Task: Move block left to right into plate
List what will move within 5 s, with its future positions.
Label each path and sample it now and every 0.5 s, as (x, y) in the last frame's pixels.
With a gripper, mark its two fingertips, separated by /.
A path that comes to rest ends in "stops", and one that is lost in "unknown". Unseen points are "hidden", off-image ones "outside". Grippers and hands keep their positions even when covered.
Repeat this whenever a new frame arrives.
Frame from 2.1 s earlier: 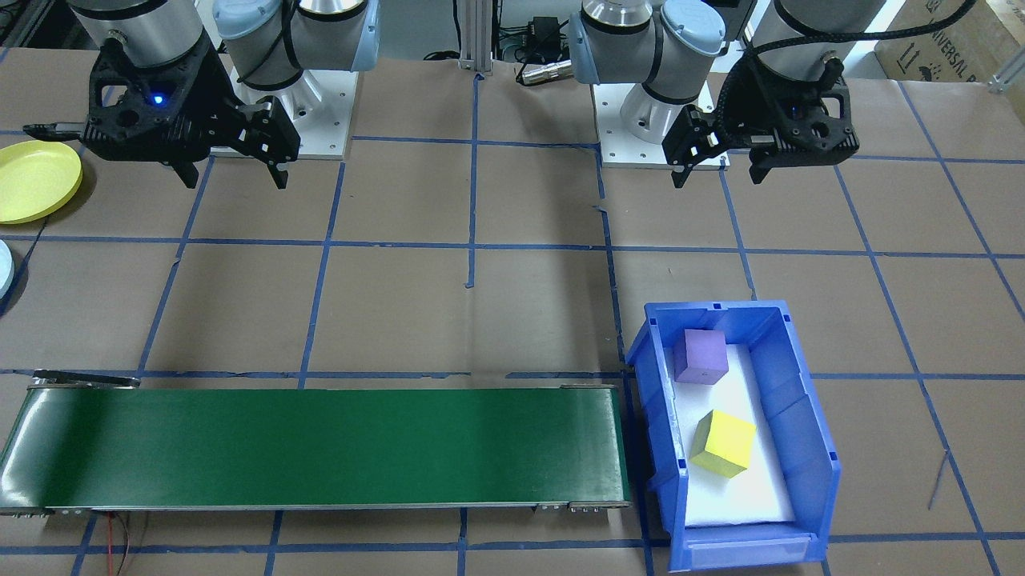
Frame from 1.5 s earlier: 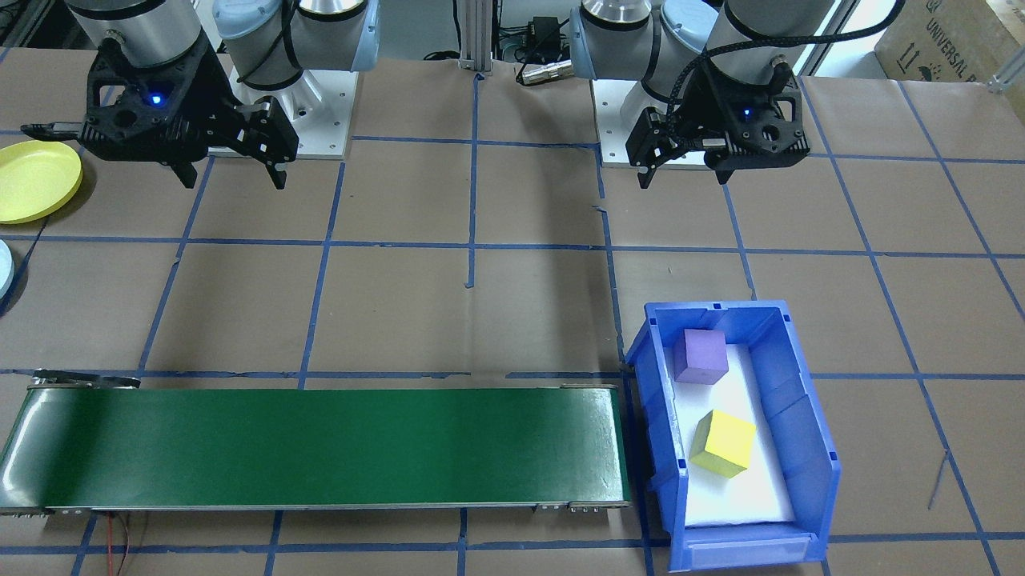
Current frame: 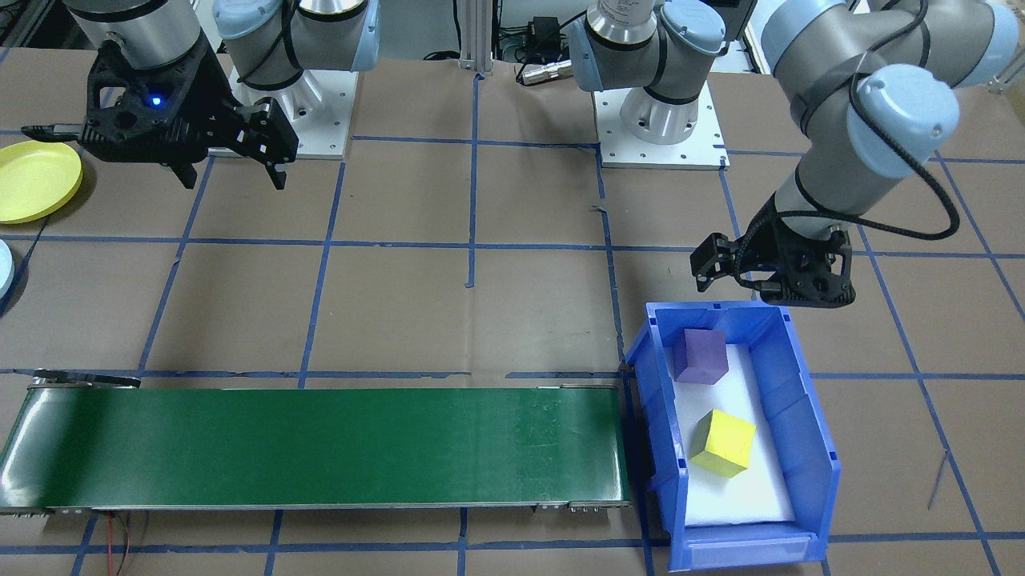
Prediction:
purple cube: (700, 355) (700, 355) (700, 355) (711, 353) (733, 349) (752, 347) (679, 381) (620, 414) (589, 439) (564, 450) (545, 450)
right gripper: (702, 290)/(766, 298) (691, 313)/(751, 325) (681, 336)/(736, 352) (687, 345)/(741, 360) (708, 341)/(765, 351) (727, 339)/(786, 343) (652, 372)/(710, 376) (593, 405)/(650, 409) (570, 424)/(628, 428) (591, 415)/(653, 417) (686, 421)/(753, 426)

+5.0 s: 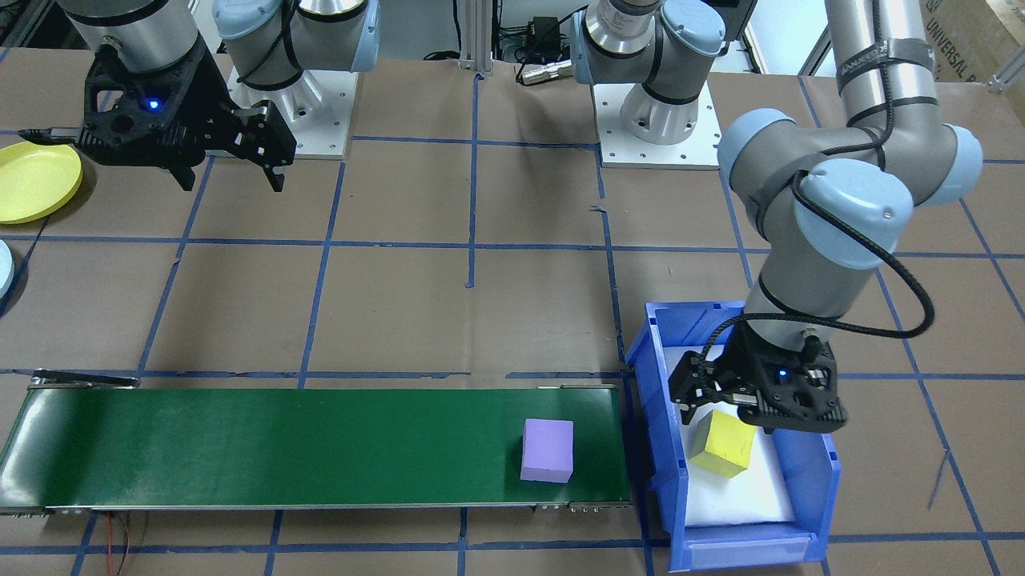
purple cube: (546, 450) (522, 450) (498, 451) (466, 451) (434, 451) (404, 451) (376, 451) (349, 451) (322, 451) (298, 451) (274, 451)
yellow cube: (722, 443) (722, 443) (723, 443) (732, 434) (741, 426) (690, 401) (624, 389) (587, 404) (551, 419) (529, 420) (506, 421)
left gripper: (187, 189)/(279, 190) (187, 189)/(279, 190) (187, 189)/(279, 190) (187, 190)/(278, 191) (187, 190)/(277, 192) (184, 190)/(274, 192) (173, 193)/(262, 194) (155, 197)/(242, 200) (138, 202)/(223, 205) (92, 293)/(173, 296) (51, 383)/(127, 386)
right gripper: (685, 421)/(753, 426) (693, 422)/(753, 435) (701, 423)/(753, 442) (710, 414)/(764, 429) (720, 405)/(775, 415) (669, 379)/(723, 386) (612, 359)/(669, 366) (595, 359)/(665, 370) (578, 360)/(661, 373) (635, 277)/(717, 285) (688, 198)/(770, 200)

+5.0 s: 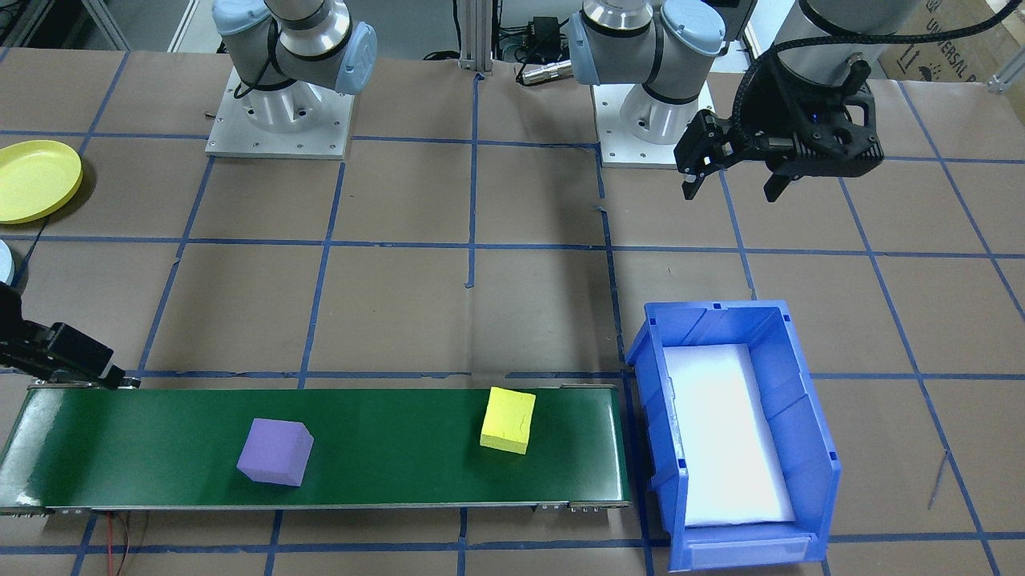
purple cube: (275, 451) (245, 452) (214, 453) (184, 454) (113, 422) (22, 375) hidden hidden hidden hidden hidden
yellow cube: (508, 421) (479, 421) (450, 421) (423, 421) (397, 421) (372, 422) (347, 422) (322, 422) (298, 422) (269, 422) (241, 422)
left gripper: (48, 381)/(125, 384) (99, 416)/(166, 424) (148, 448)/(204, 461) (152, 442)/(212, 460) outside outside outside outside outside outside (3, 341)/(40, 355)

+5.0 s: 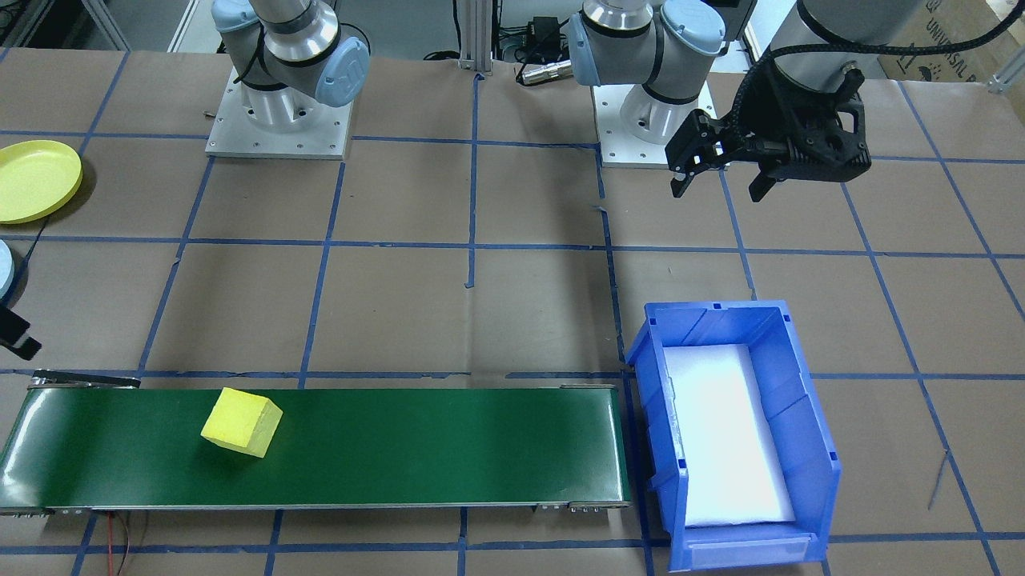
yellow cube: (242, 422) (220, 423) (198, 423) (175, 424) (100, 392) (37, 338) (4, 234) (12, 192) stops
left gripper: (0, 339)/(37, 354) (45, 367)/(87, 387) (90, 395)/(138, 420) (134, 423)/(189, 453) (66, 393)/(120, 419) (12, 337)/(55, 360) (1, 225)/(8, 249) (0, 180)/(24, 203) (0, 173)/(33, 193) (0, 173)/(40, 191) (34, 167)/(90, 185)

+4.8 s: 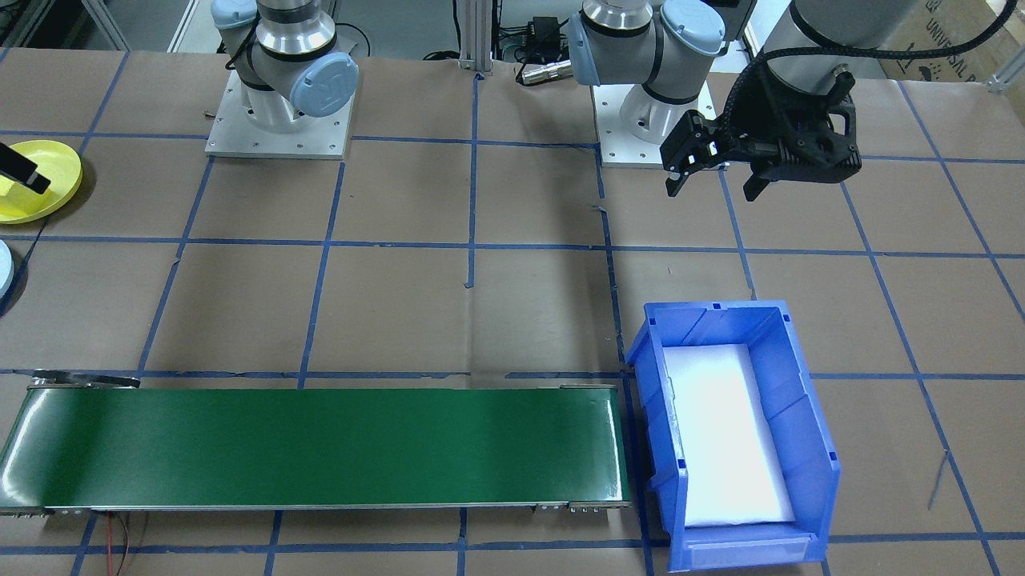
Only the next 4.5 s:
left gripper: (0, 173)/(45, 189) (101, 155)/(181, 177) (203, 138)/(291, 145) (205, 151)/(293, 155) (188, 164)/(275, 168) (183, 165)/(271, 169) (180, 167)/(268, 170) (183, 170)/(271, 173) stops

